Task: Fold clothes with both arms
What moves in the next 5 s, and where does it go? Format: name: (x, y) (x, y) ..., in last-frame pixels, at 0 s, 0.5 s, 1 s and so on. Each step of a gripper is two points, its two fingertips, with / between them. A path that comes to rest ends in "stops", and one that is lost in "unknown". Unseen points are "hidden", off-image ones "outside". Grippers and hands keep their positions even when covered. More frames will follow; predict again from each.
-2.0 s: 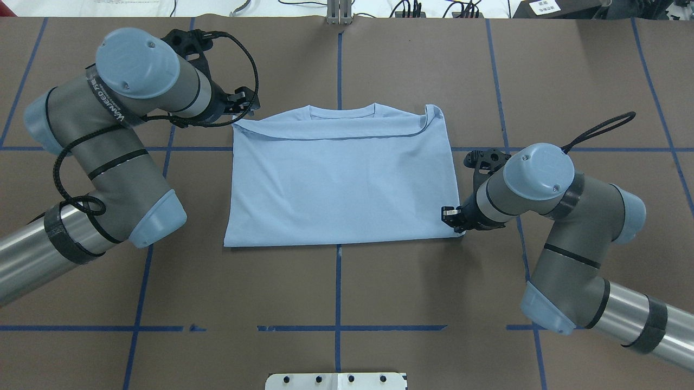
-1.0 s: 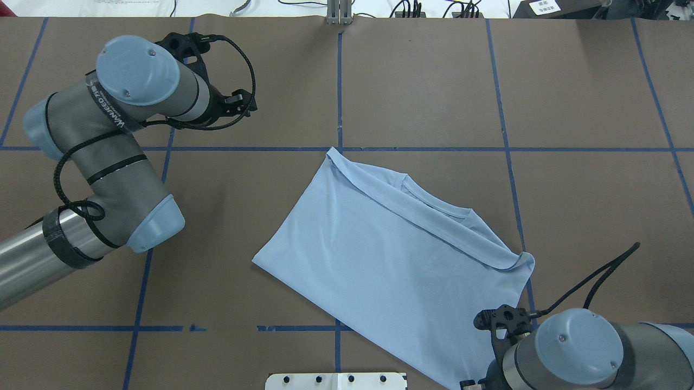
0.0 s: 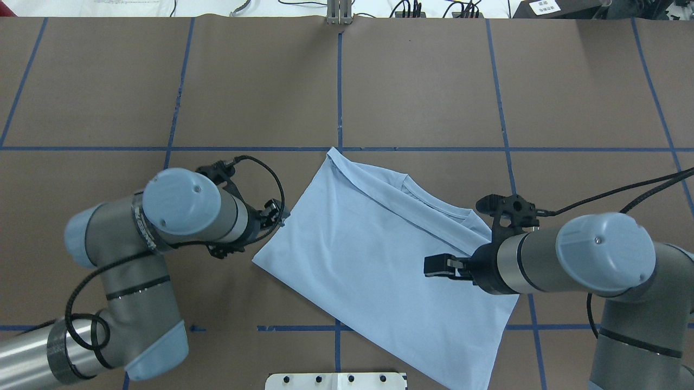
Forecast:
light blue T-shirt: (401, 264) (401, 264) (401, 264) (397, 261) (373, 241) (348, 222) (324, 202) (320, 191) (318, 184) stops
robot's left gripper: (242, 239)/(279, 217) (255, 280)/(286, 256) (252, 275)/(278, 255) (265, 265)/(266, 265) (258, 238)/(259, 238) (240, 167)/(240, 167) (245, 105)/(245, 105) (264, 82)/(264, 82) (242, 75)/(261, 70) (202, 87)/(238, 79) (182, 108)/(220, 99)
robot's right gripper: (427, 277)/(471, 285) (427, 246)/(471, 256) (428, 245)/(471, 255) (429, 245)/(472, 255) (430, 245)/(473, 255) (430, 242)/(474, 252) (433, 238)/(476, 249) (433, 237)/(476, 248) (429, 230)/(472, 239) (402, 223)/(445, 221) (369, 221)/(410, 212)

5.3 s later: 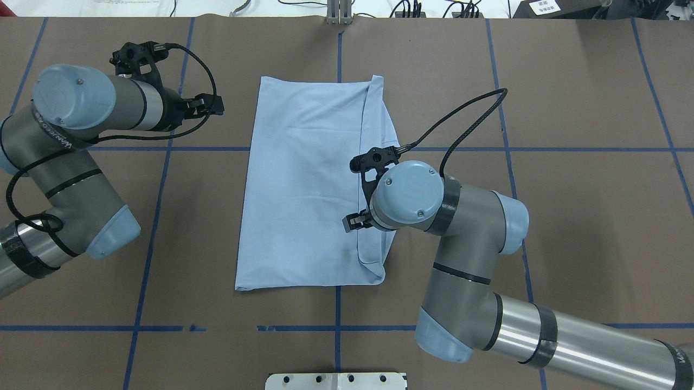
robot's left gripper: (182, 120)/(220, 110) (188, 129)/(225, 120) (190, 133)/(228, 123) (190, 133)/(228, 124) (192, 139)/(230, 130) (195, 143)/(232, 134) (200, 150)/(237, 140) (204, 155)/(241, 146) stops
robot's right gripper: (358, 224)/(397, 212) (352, 244)/(389, 229) (354, 250)/(391, 235) (354, 251)/(391, 236) (352, 254)/(388, 238) (355, 258)/(390, 243) (364, 262)/(400, 246) (371, 271)/(407, 254) (370, 265)/(404, 250) (359, 261)/(382, 250) (362, 261)/(375, 254)

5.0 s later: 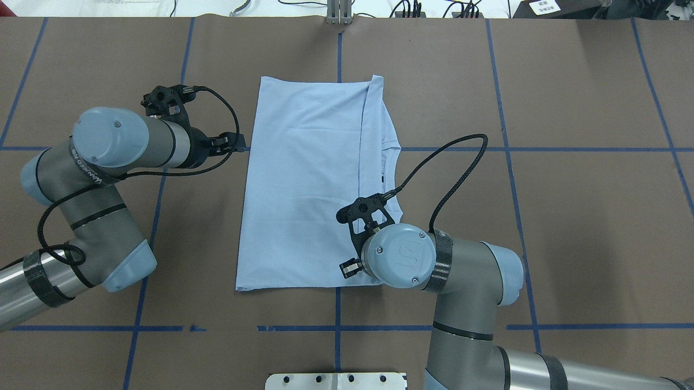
robot's right gripper: (362, 261)/(375, 254) (364, 265)/(375, 260) (371, 264)/(372, 264) (382, 264)/(383, 264) (401, 263)/(401, 263) (410, 249)/(418, 249) (403, 242)/(438, 244) (379, 222)/(420, 222) (381, 222)/(421, 220) stops

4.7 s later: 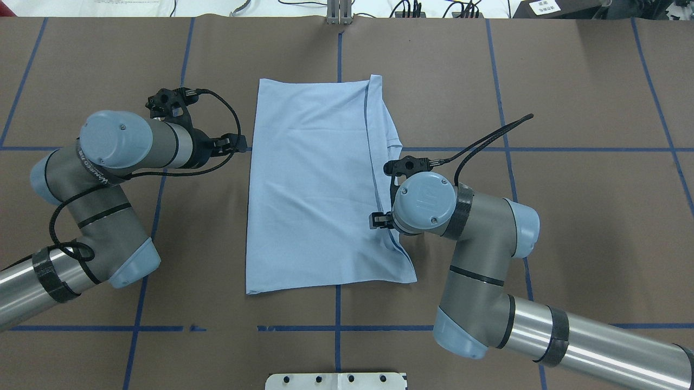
robot's left gripper: (207, 157)/(243, 148) (208, 157)/(244, 148) (210, 156)/(246, 147) (211, 155)/(247, 146) (211, 156)/(246, 147) (208, 157)/(244, 148) (209, 156)/(245, 147) (209, 156)/(245, 147) (211, 156)/(246, 147) (212, 156)/(248, 147) (215, 181)/(249, 164)
robot's right gripper: (384, 224)/(423, 221) (389, 223)/(428, 219) (407, 213)/(446, 207) (416, 193)/(454, 186) (396, 185)/(430, 166) (377, 194)/(409, 172) (378, 195)/(409, 174) (385, 194)/(416, 173) (399, 187)/(430, 166) (405, 181)/(437, 161) (404, 191)/(440, 173)

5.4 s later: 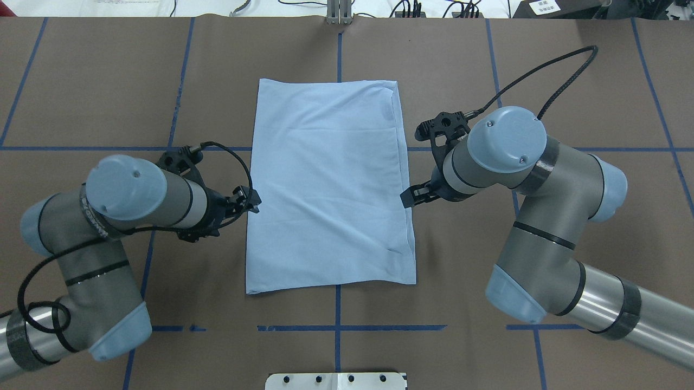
robot's left gripper: (220, 230)/(256, 210) (237, 288)/(273, 268) (240, 299)/(271, 281) (238, 296)/(267, 279) (240, 295)/(268, 279) (244, 294)/(268, 281) (247, 293)/(267, 282) (258, 288)/(261, 286) (261, 287)/(262, 286) stops
robot's right gripper: (411, 202)/(450, 190) (399, 213)/(442, 208) (398, 219)/(440, 213) (398, 219)/(440, 214) (399, 220)/(441, 215) (399, 220)/(441, 215) (399, 220)/(441, 214) (399, 219)/(441, 214) (393, 224)/(436, 222) (366, 259)/(409, 271) (369, 273)/(409, 291)

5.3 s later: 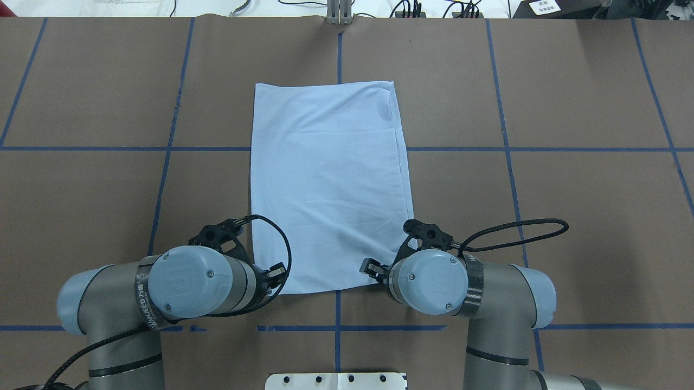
robot's right gripper: (374, 273)/(412, 291) (371, 271)/(410, 289) (369, 267)/(406, 287) (370, 265)/(404, 288) (369, 265)/(404, 288) (372, 267)/(407, 291) (371, 273)/(406, 297) (372, 278)/(405, 301) (373, 282)/(398, 299) (383, 281)/(385, 283) (379, 274)/(380, 274)

